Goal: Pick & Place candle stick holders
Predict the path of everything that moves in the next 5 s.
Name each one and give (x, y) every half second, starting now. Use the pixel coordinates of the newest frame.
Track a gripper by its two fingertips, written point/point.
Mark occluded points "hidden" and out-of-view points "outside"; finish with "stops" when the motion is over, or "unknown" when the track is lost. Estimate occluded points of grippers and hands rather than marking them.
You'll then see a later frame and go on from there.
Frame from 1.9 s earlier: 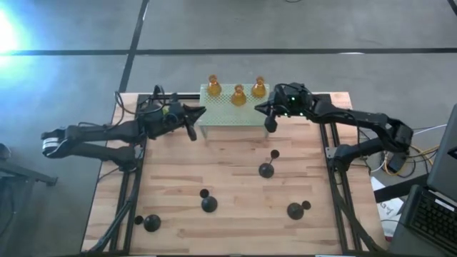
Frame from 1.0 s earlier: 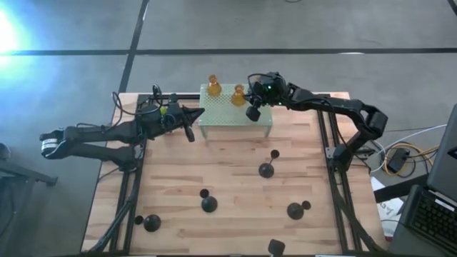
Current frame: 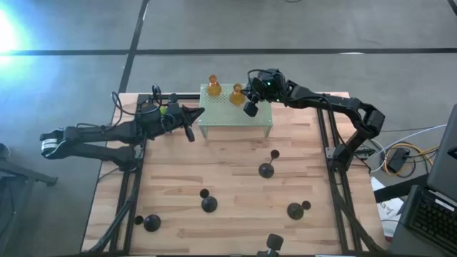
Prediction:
robot's left gripper: (204, 108)/(204, 108) (204, 107)/(204, 108) (203, 106)/(203, 106) (214, 100)/(214, 100) (229, 89)/(229, 89) (230, 87)/(230, 87) (228, 89)/(228, 89) (215, 96)/(215, 96) (191, 113)/(191, 114) (182, 147)/(182, 148) (182, 150)/(182, 150)
robot's right gripper: (241, 91)/(241, 91) (241, 88)/(241, 88) (242, 96)/(242, 96) (254, 87)/(254, 87) (266, 90)/(266, 90) (266, 89)/(266, 89) (266, 89)/(266, 89) (273, 100)/(273, 100) (280, 125)/(280, 125) (285, 158)/(285, 158) (285, 163)/(285, 163)

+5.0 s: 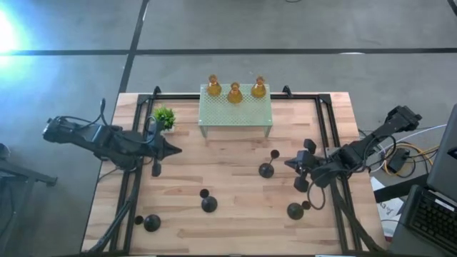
tall black candlestick holder: (268, 166) (268, 166) (270, 161) (271, 157) (269, 138) (260, 112) (252, 97) (251, 93) stops
robot's right gripper: (285, 163)/(285, 163) (279, 163)/(281, 155) (273, 161)/(276, 152) (268, 157)/(269, 153) (267, 137)/(267, 137) (258, 104)/(258, 104) (252, 87)/(252, 87) (250, 83)/(250, 83) stops

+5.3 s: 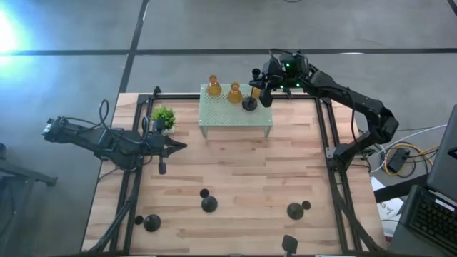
tall black candlestick holder: (208, 201) (208, 201) (208, 201) (208, 201) (208, 201) (208, 201) (208, 201) (208, 201) (208, 201) (208, 201) (209, 191)
robot's left gripper: (187, 144)/(187, 145) (187, 144)/(187, 145) (187, 144)/(187, 145) (187, 144)/(187, 145) (187, 144)/(187, 145) (184, 168)/(184, 169) (195, 181)/(195, 182) (203, 185)/(199, 193) (208, 191)/(203, 200) (212, 199)/(206, 206) (209, 201)/(208, 201)
robot's right gripper: (250, 83)/(250, 83) (249, 84)/(249, 83) (247, 84)/(247, 84) (247, 85)/(248, 81) (257, 87)/(260, 78) (282, 102)/(285, 94) (290, 106)/(293, 98) stops

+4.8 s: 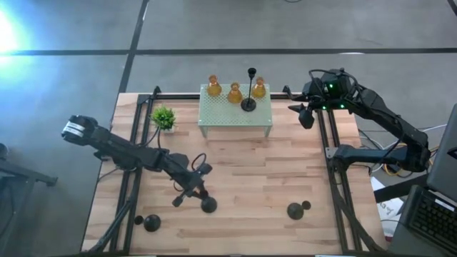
tall black candlestick holder: (208, 201) (210, 176) (210, 110) (216, 95) (219, 93) stops
robot's left gripper: (210, 201)/(209, 203) (213, 173)/(213, 174) (213, 94)/(213, 94) (219, 86)/(220, 87) (221, 83)/(222, 84) (221, 82)/(222, 83) (222, 81)/(223, 83) (222, 80)/(223, 83) (219, 75)/(224, 83) (212, 76)/(219, 88) (200, 93)/(204, 105)

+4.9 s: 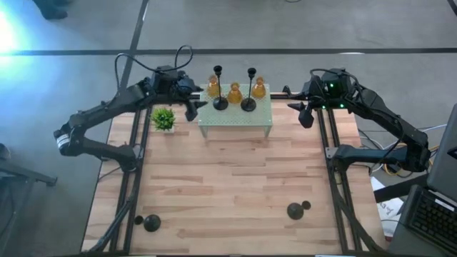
short black candlestick holder: (149, 222) (149, 222) (149, 222) (149, 222) (149, 222) (149, 222) (149, 222) (149, 222) (153, 215) (170, 194) (196, 178)
robot's left gripper: (203, 89)/(208, 101) (189, 117)/(191, 130) (178, 150)/(178, 164) (159, 183)/(160, 194) (140, 197)/(143, 207) (137, 208)/(139, 216) (137, 215)/(141, 224) (136, 214)/(141, 222) (139, 210)/(140, 211) (158, 189)/(158, 190) (186, 163)/(186, 164)
robot's right gripper: (288, 105)/(290, 99) (288, 106)/(290, 101) (288, 106)/(290, 101) (288, 105)/(290, 101) (286, 101)/(288, 97) (286, 101)/(288, 96) (287, 101)/(288, 96) (287, 101)/(288, 97) (287, 100)/(288, 97) (287, 100)/(288, 97) (281, 109)/(281, 107)

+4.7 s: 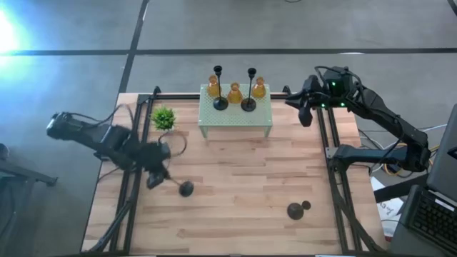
short black candlestick holder: (179, 184) (207, 174) (227, 166) (235, 162) (239, 160) (239, 160) (242, 154) (256, 142) (263, 128) (260, 116) (260, 110)
robot's left gripper: (169, 175)/(169, 176) (196, 161)/(196, 162) (223, 153)/(223, 154) (231, 150)/(231, 151) (231, 148)/(231, 149) (231, 148)/(231, 149) (232, 147)/(231, 150) (228, 136)/(227, 142) (223, 125)/(223, 131) (209, 127)/(210, 133) (208, 129)/(209, 134)
robot's right gripper: (285, 102)/(286, 100) (276, 118)/(276, 116) (266, 138)/(265, 136) (251, 145)/(250, 143) (238, 158)/(237, 151) (233, 159)/(232, 155) (232, 155)/(232, 155) (248, 139)/(248, 139) (267, 114)/(267, 114) (259, 105)/(259, 105) (257, 101)/(257, 100)

